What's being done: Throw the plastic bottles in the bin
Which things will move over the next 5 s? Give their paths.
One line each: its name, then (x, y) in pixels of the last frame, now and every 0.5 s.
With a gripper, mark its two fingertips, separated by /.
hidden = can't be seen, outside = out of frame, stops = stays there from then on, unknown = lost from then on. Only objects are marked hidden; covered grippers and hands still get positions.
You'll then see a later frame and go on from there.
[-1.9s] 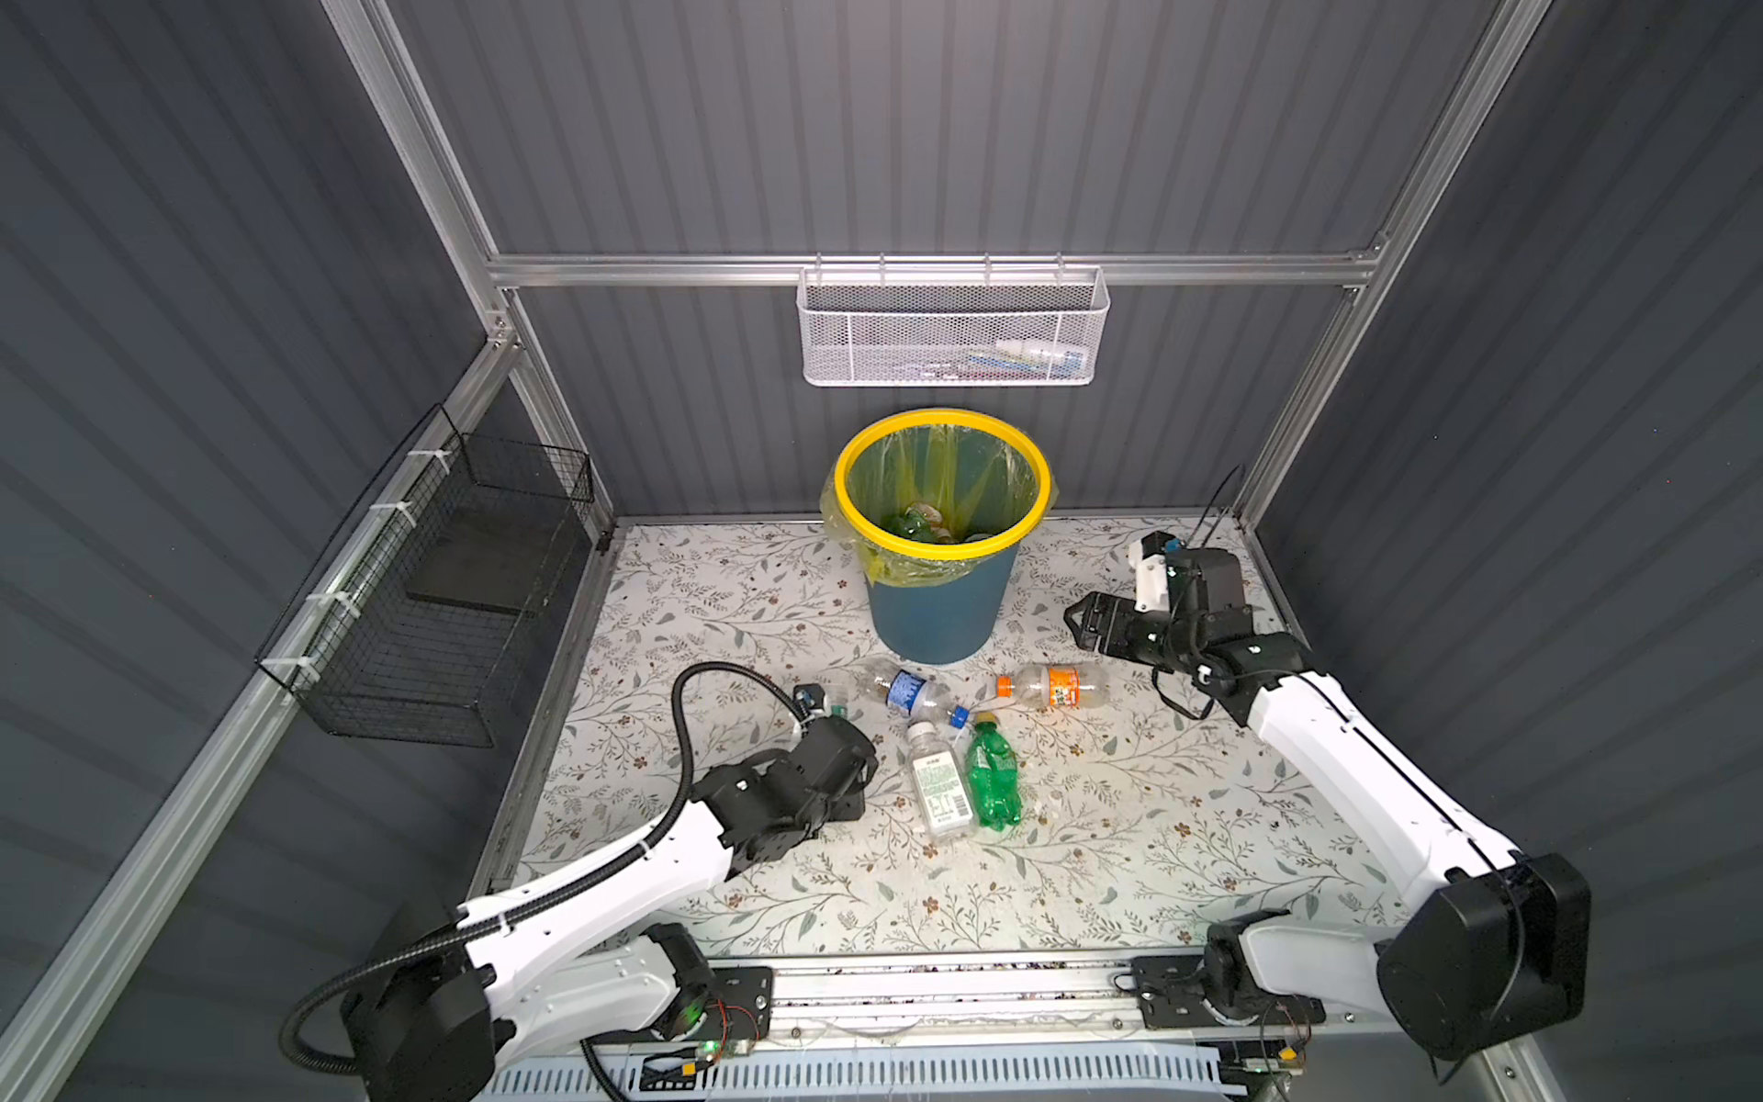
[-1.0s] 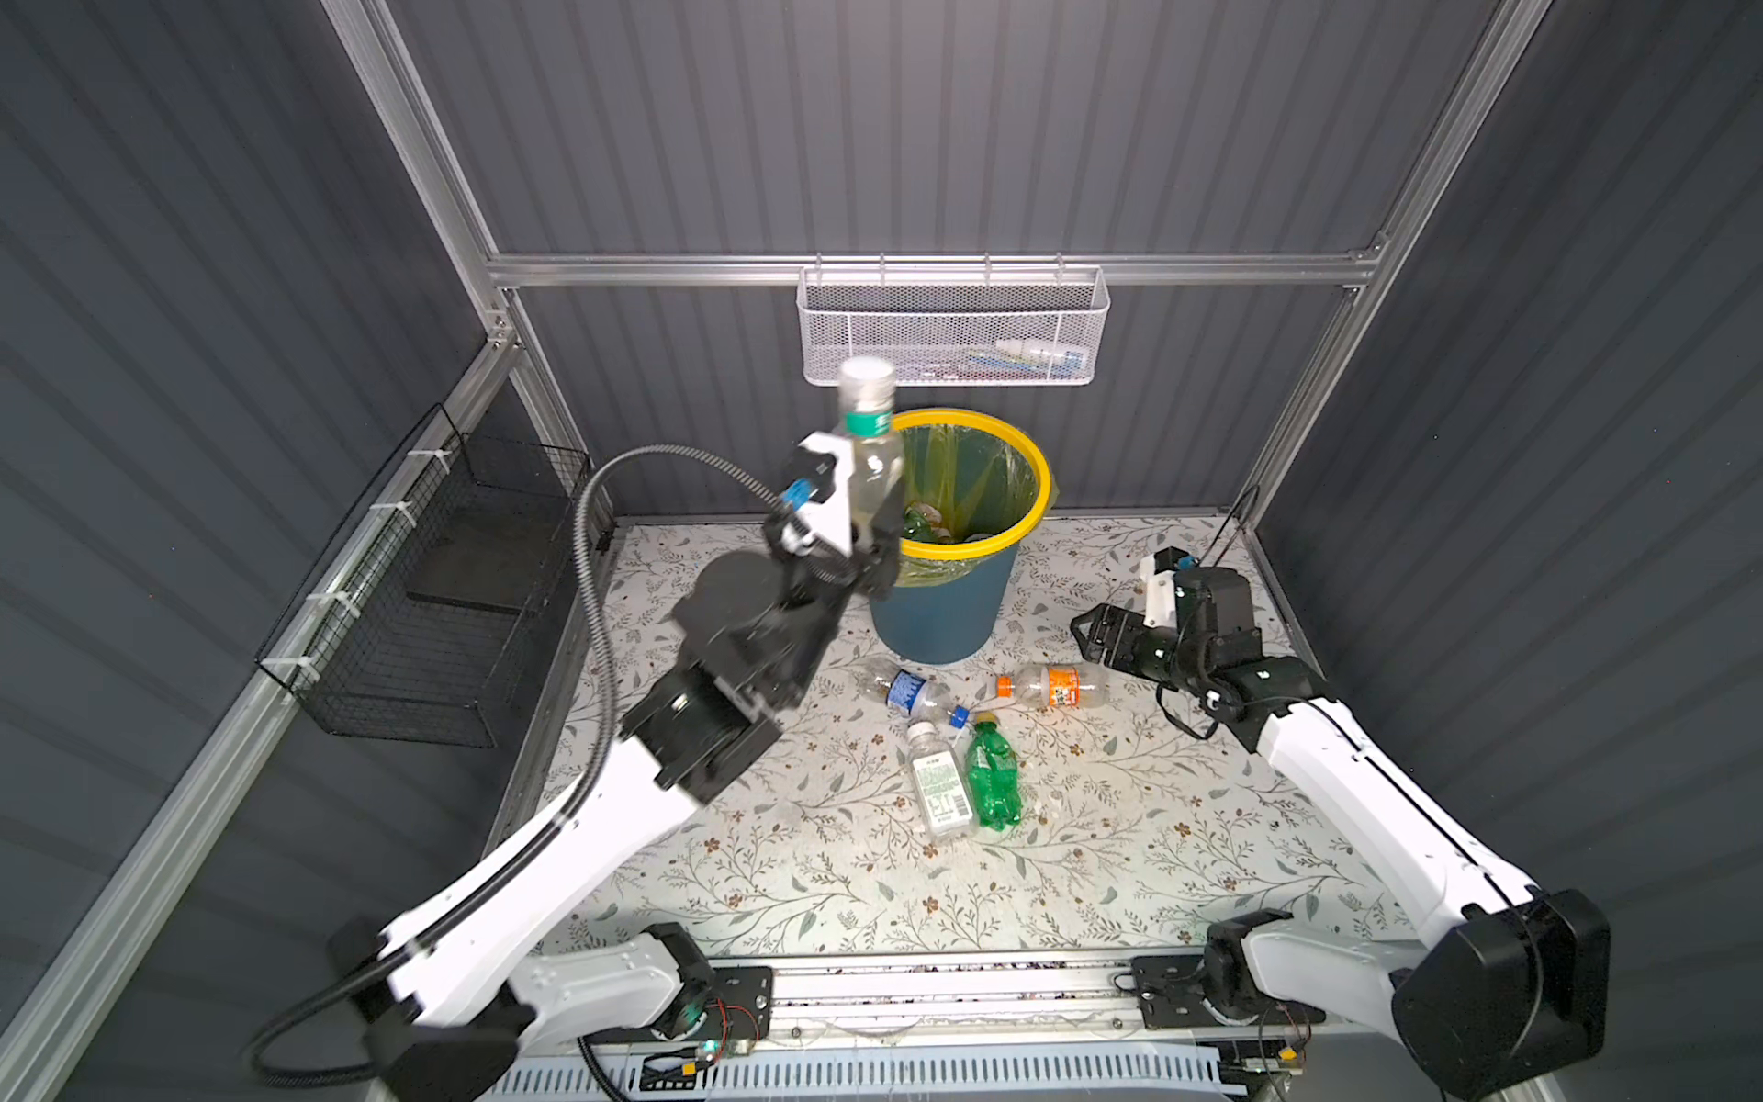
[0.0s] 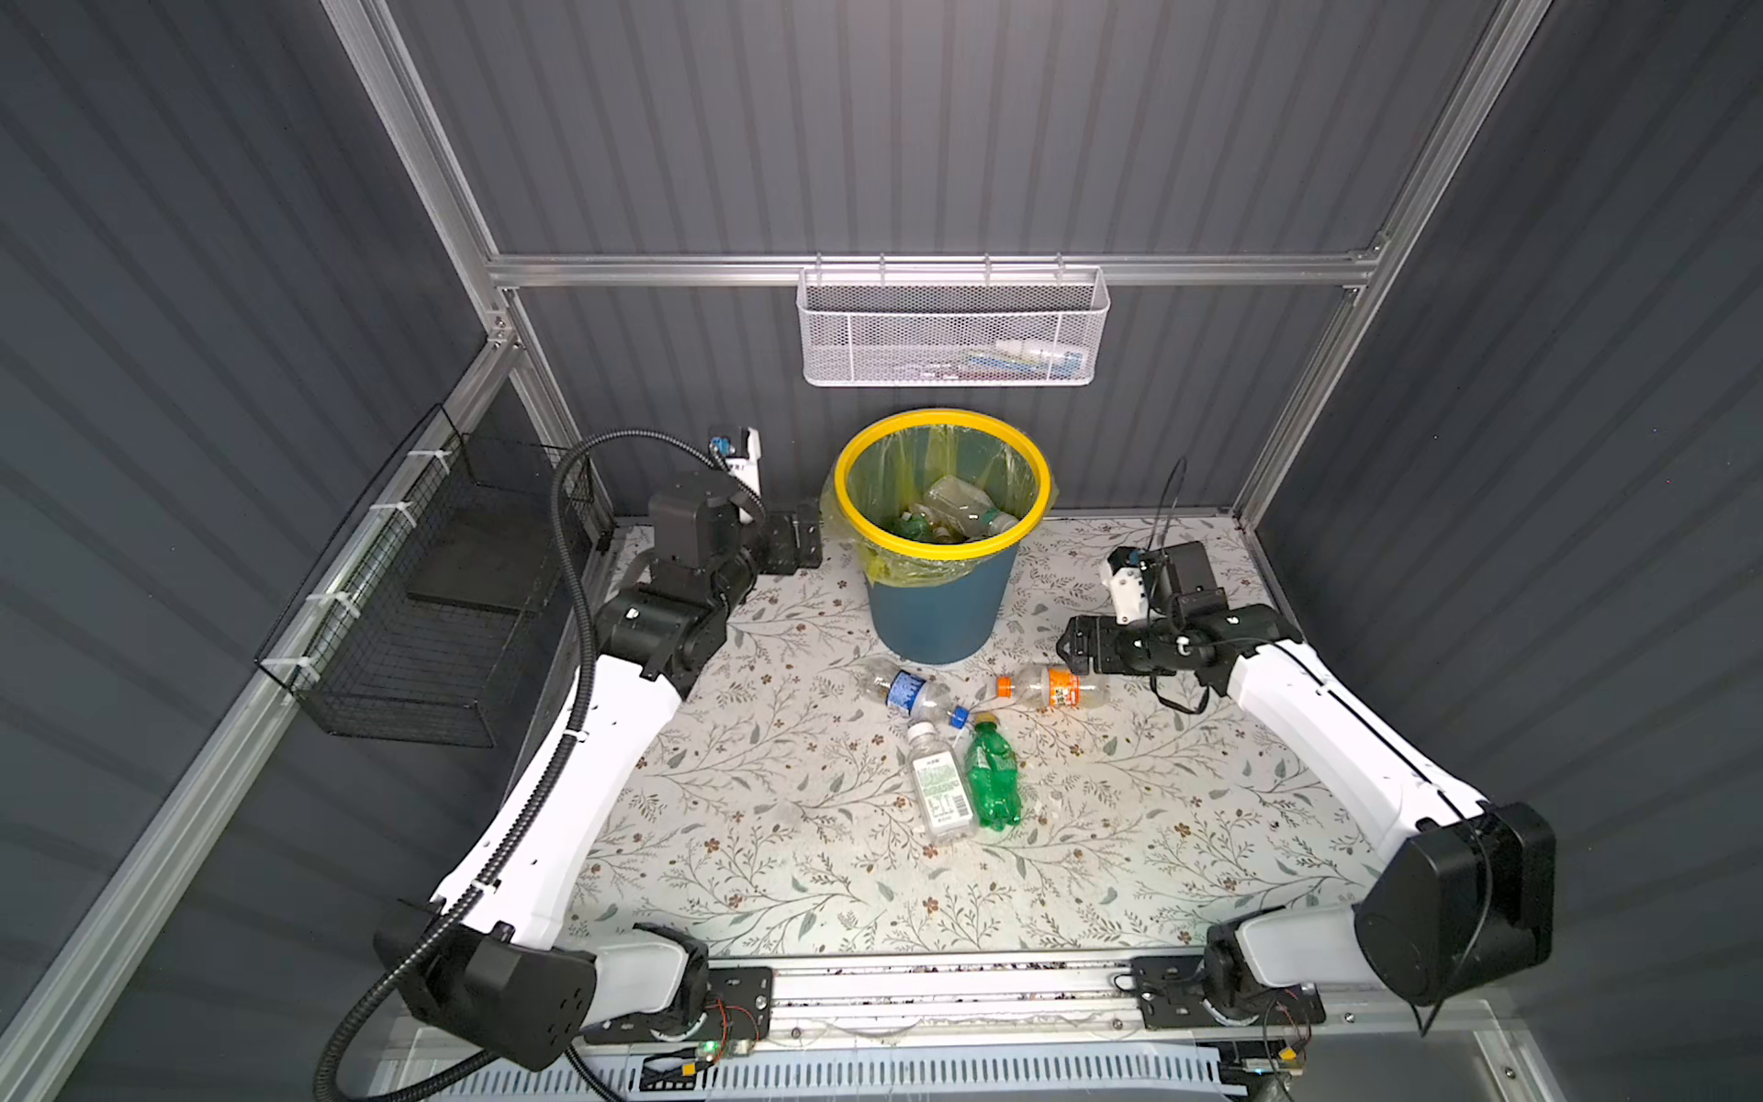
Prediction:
bottle with orange cap: (1052, 686) (1052, 686) (1051, 682) (1051, 676) (1058, 664) (1094, 630) (1183, 609) (1213, 509) (1037, 501) (939, 513) (934, 515)
left gripper: (815, 515)/(818, 565) (795, 563)/(797, 616) (784, 596)/(786, 652) (793, 606)/(796, 659) (804, 614)/(804, 664) (811, 619)/(807, 669) (813, 633)/(807, 685) (841, 647)/(834, 700) (856, 670)/(846, 723) (901, 715)/(893, 767) (956, 744)/(956, 796)
right gripper: (1063, 628)/(1063, 664) (1058, 656)/(1060, 693) (1050, 674)/(1052, 714) (1046, 677)/(1048, 720) (1050, 672)/(1058, 714) (1077, 647)/(1108, 677) (1146, 622)/(1198, 650) (1169, 527)/(1233, 555) (1083, 471)/(1114, 512) (1071, 502)/(1082, 546) (1116, 554)/(1124, 592)

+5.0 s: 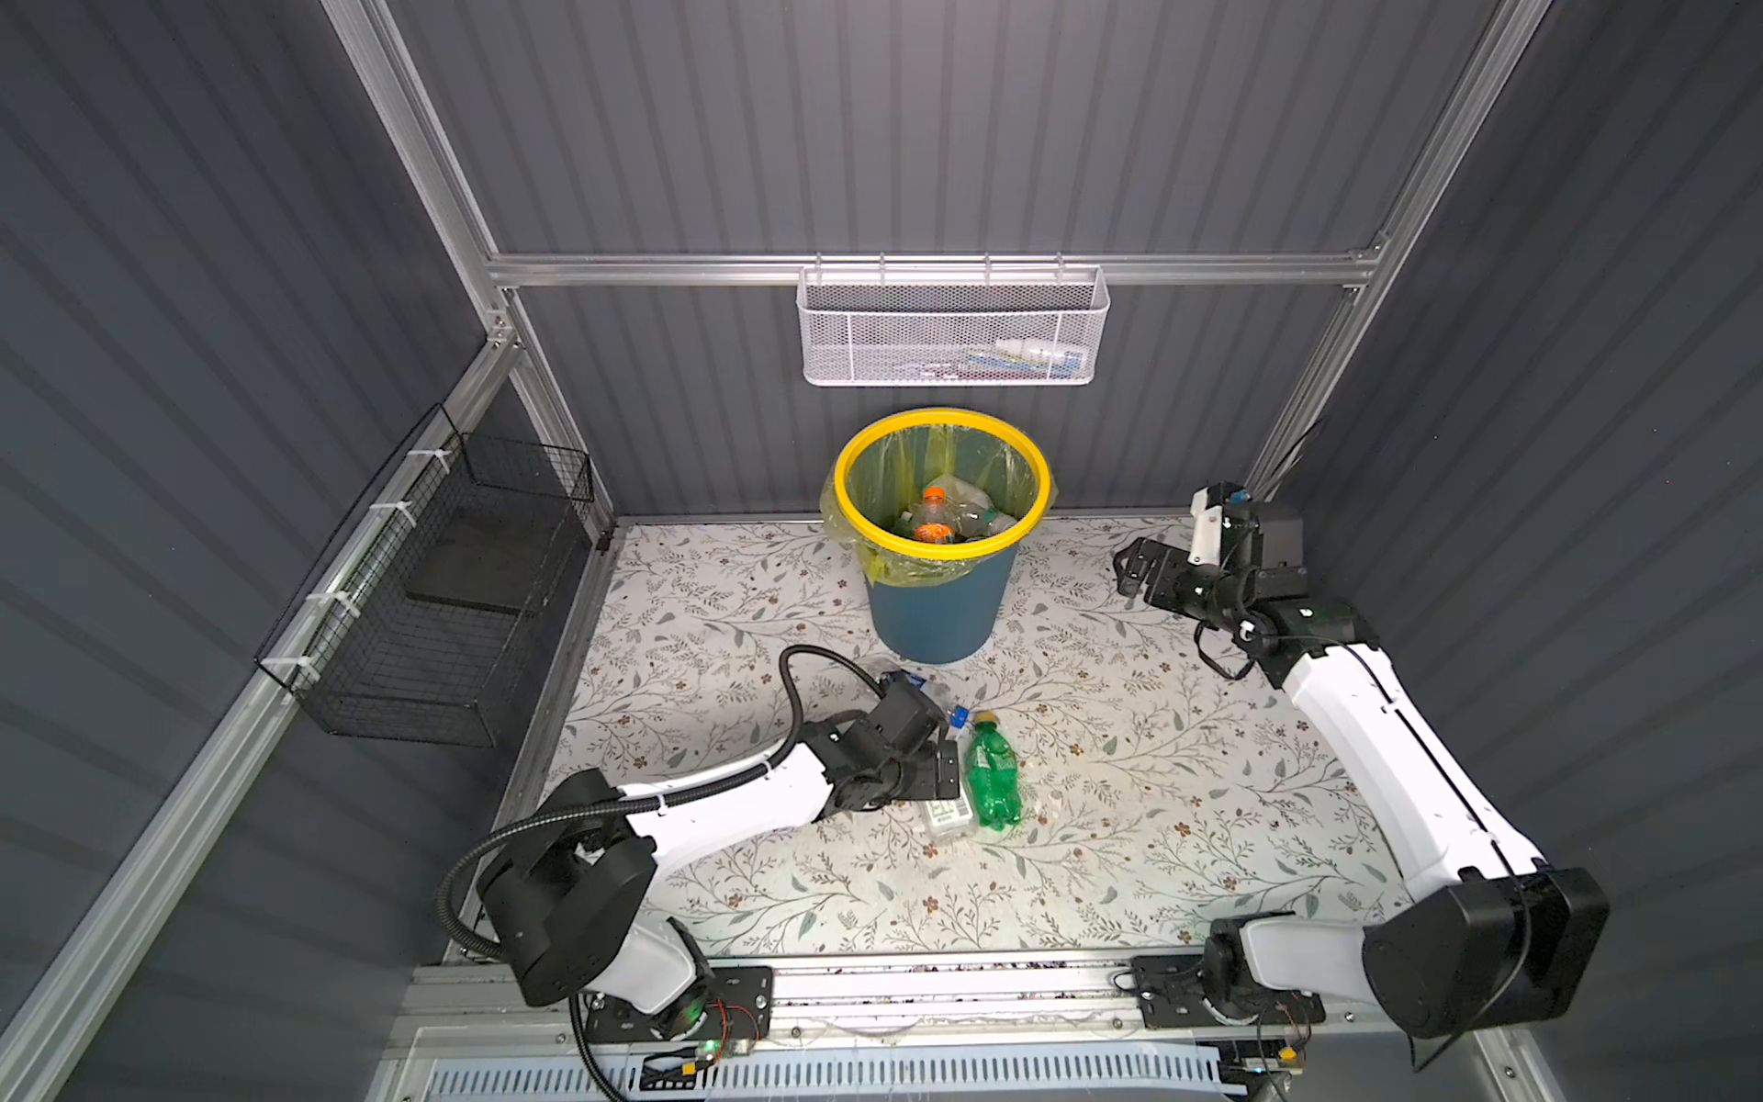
clear bottle with white label: (939, 782) (939, 782) (890, 777) (865, 780) (832, 731) (800, 682) (831, 474) (946, 449) (942, 468) (912, 482) (912, 482)
left gripper: (956, 744)/(956, 796) (923, 777)/(970, 771) (865, 791)/(920, 785) (837, 796)/(895, 796) (809, 749)/(863, 746) (780, 701)/(830, 696) (816, 509)/(868, 499) (908, 463)/(921, 500) (848, 501)/(855, 554) (766, 551)/(778, 605) (770, 594)/(781, 646)
right gripper: (1116, 554)/(1124, 592) (1118, 568)/(1127, 603) (1116, 568)/(1124, 603) (1110, 570)/(1121, 606) (1096, 594)/(1107, 627) (1083, 618)/(1094, 649) (1062, 631)/(1078, 662) (1047, 649)/(1061, 684) (1025, 663)/(1032, 700) (998, 683)/(998, 723) (972, 727)/(974, 770)

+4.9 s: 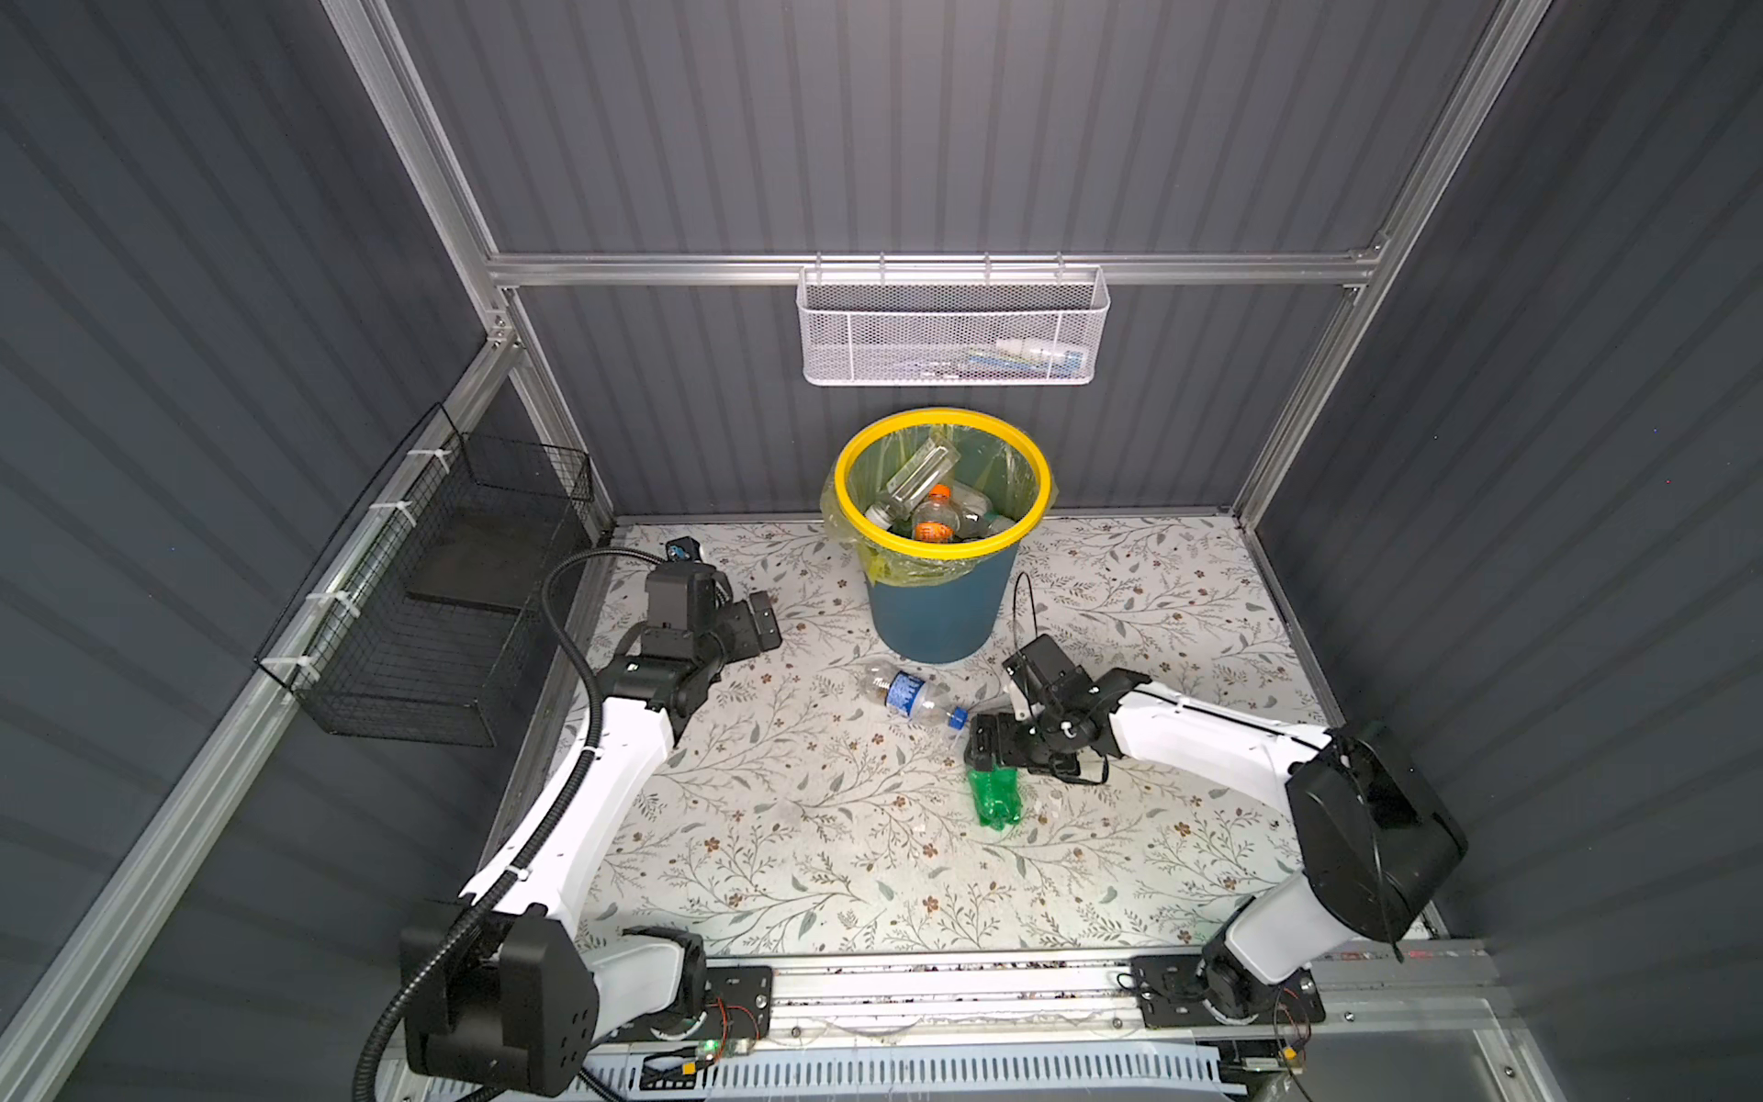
green bottle: (995, 771) (995, 771) (1017, 745) (1039, 719) (1130, 660) (1176, 494) (1089, 449) (972, 518) stops
bottle with blue label: (917, 697) (917, 697) (917, 697) (917, 697) (917, 697) (917, 697) (917, 697) (917, 697) (917, 699) (912, 716) (906, 736)
left gripper: (768, 592)/(780, 645) (774, 601)/(785, 653) (781, 614)/(789, 667) (788, 628)/(793, 680) (823, 656)/(817, 708) (866, 692)/(850, 746) (893, 718)/(871, 771) (911, 733)/(886, 783) (924, 719)/(907, 770) (934, 714)/(920, 758) (931, 725)/(923, 771)
right gripper: (972, 722)/(972, 766) (970, 749)/(978, 788) (993, 733)/(1005, 769) (1017, 716)/(1033, 749) (1099, 671)/(1130, 712) (1136, 517)/(1187, 552) (1115, 440)/(1155, 477) (1097, 470)/(1110, 519) (1128, 533)/(1138, 579) (1140, 576)/(1151, 620) (1138, 579)/(1149, 623)

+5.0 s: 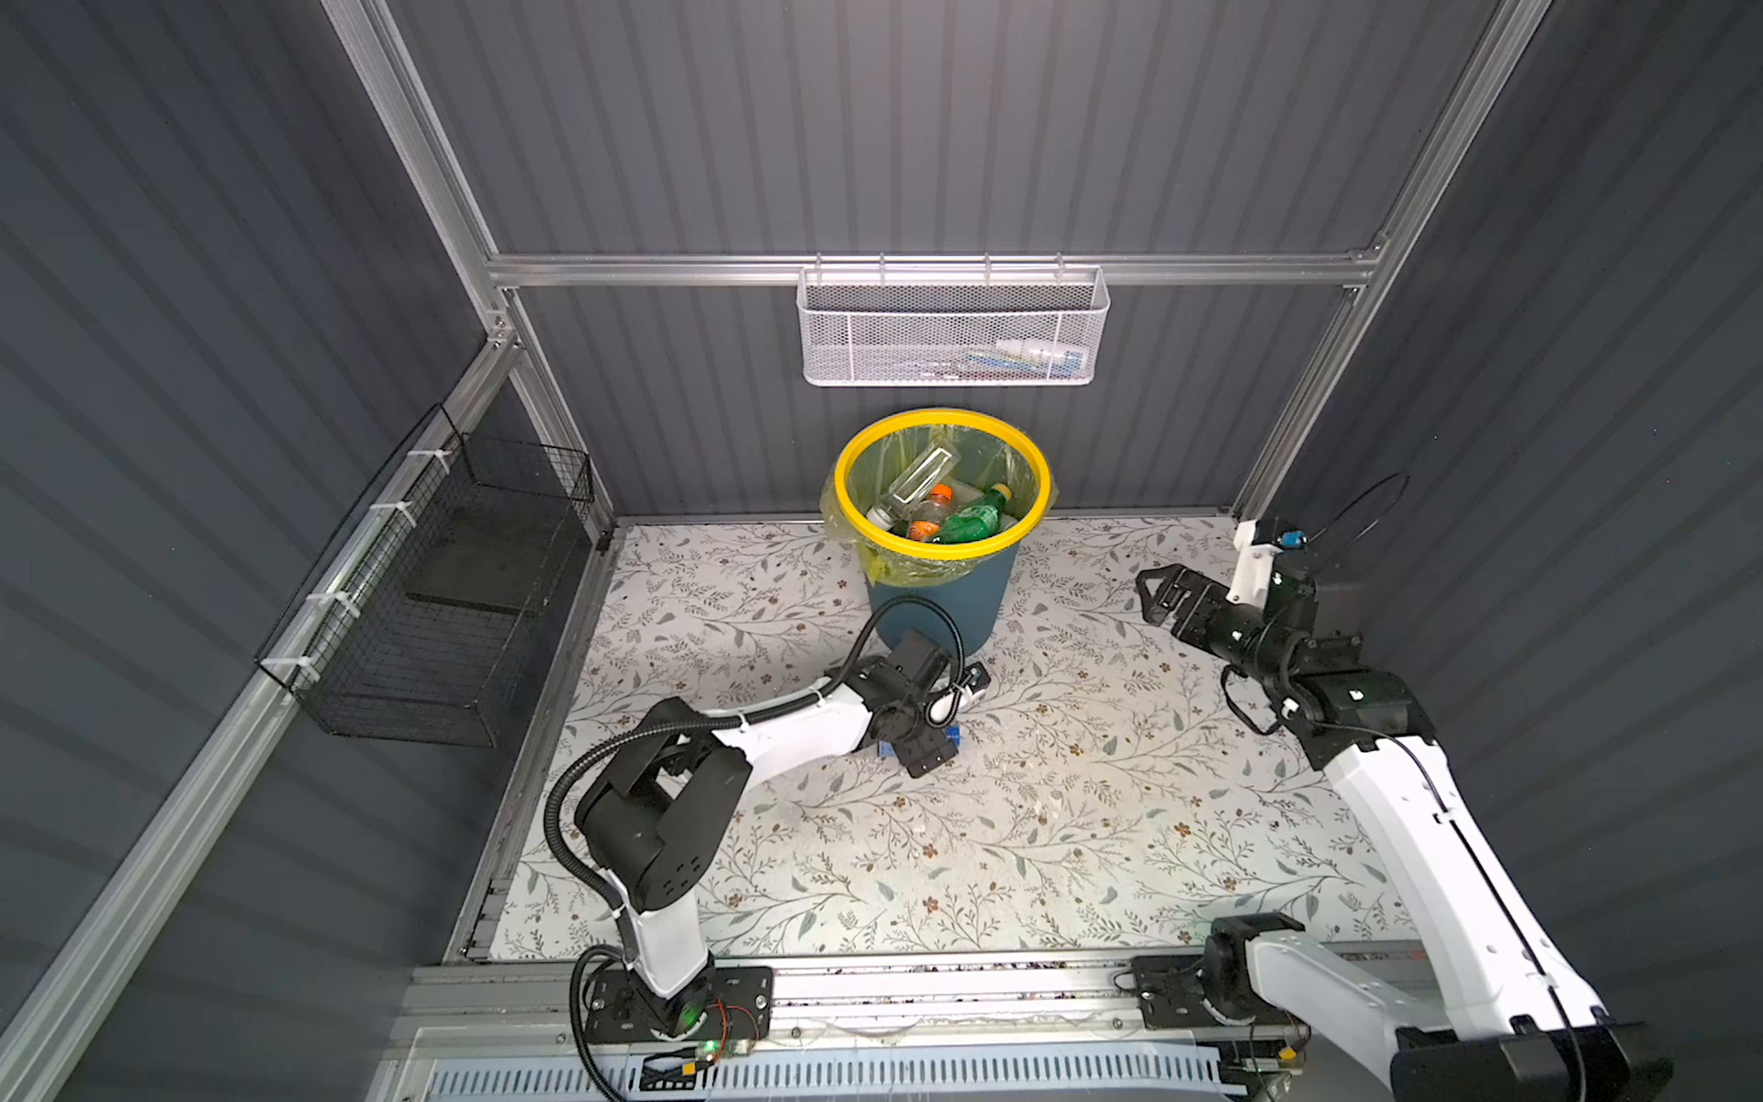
bottle with blue label: (906, 736) (887, 738) (884, 737) (882, 736) (884, 738) (881, 737) (875, 715) (837, 660) (832, 520) (916, 419) (950, 485)
left gripper: (931, 725)/(923, 771) (906, 725)/(895, 771) (897, 728)/(883, 776) (887, 728)/(870, 777) (888, 728)/(872, 776) (888, 732)/(871, 781) (868, 715)/(870, 755) (816, 674)/(848, 690) (815, 549)/(864, 539) (862, 443)/(899, 448) (785, 546)/(792, 594)
right gripper: (1138, 579)/(1149, 623) (1135, 590)/(1146, 634) (1130, 591)/(1143, 635) (1122, 602)/(1136, 644) (1108, 624)/(1122, 658) (1101, 625)/(1117, 658) (1098, 627)/(1114, 660) (1093, 635)/(1111, 667) (1078, 642)/(1097, 674) (1062, 639)/(1082, 672) (1077, 636)/(1091, 671)

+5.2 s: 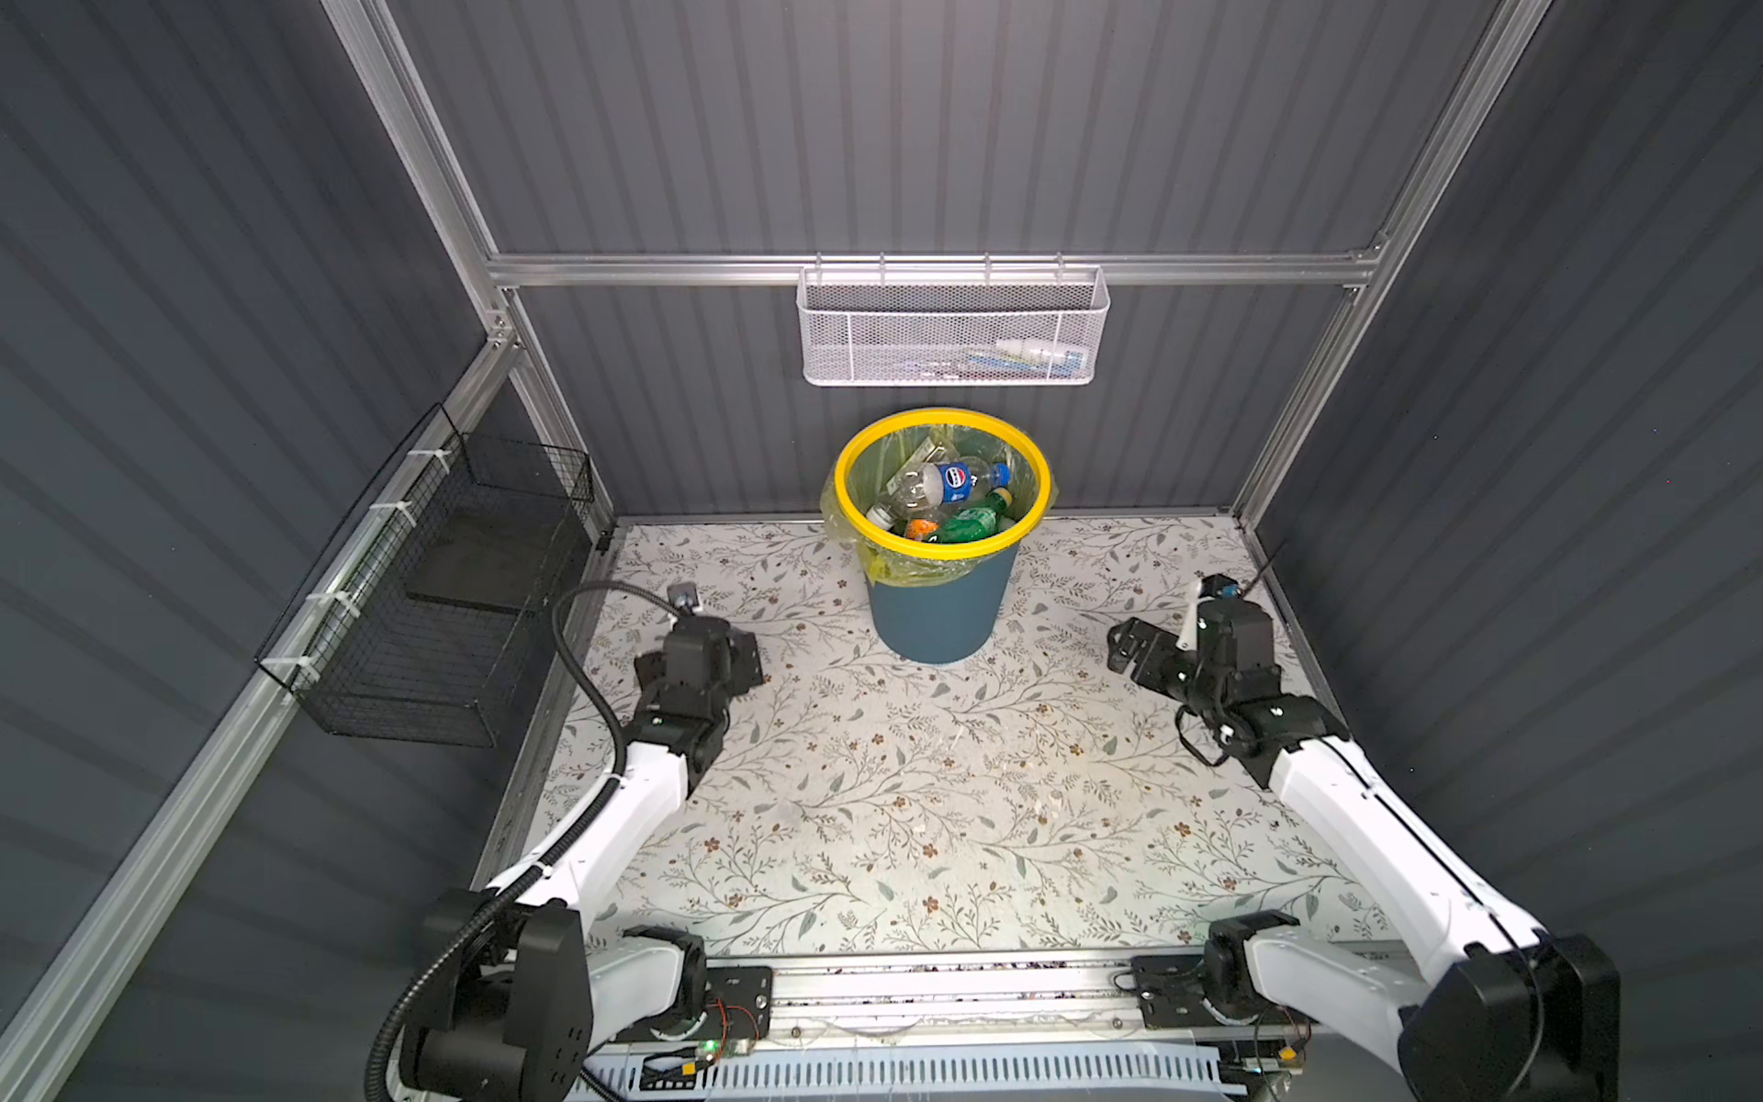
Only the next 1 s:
left gripper: (752, 636)/(763, 680) (711, 683)/(749, 692) (711, 678)/(749, 680)
right gripper: (1110, 631)/(1113, 669) (1187, 658)/(1168, 694) (1176, 650)/(1157, 689)

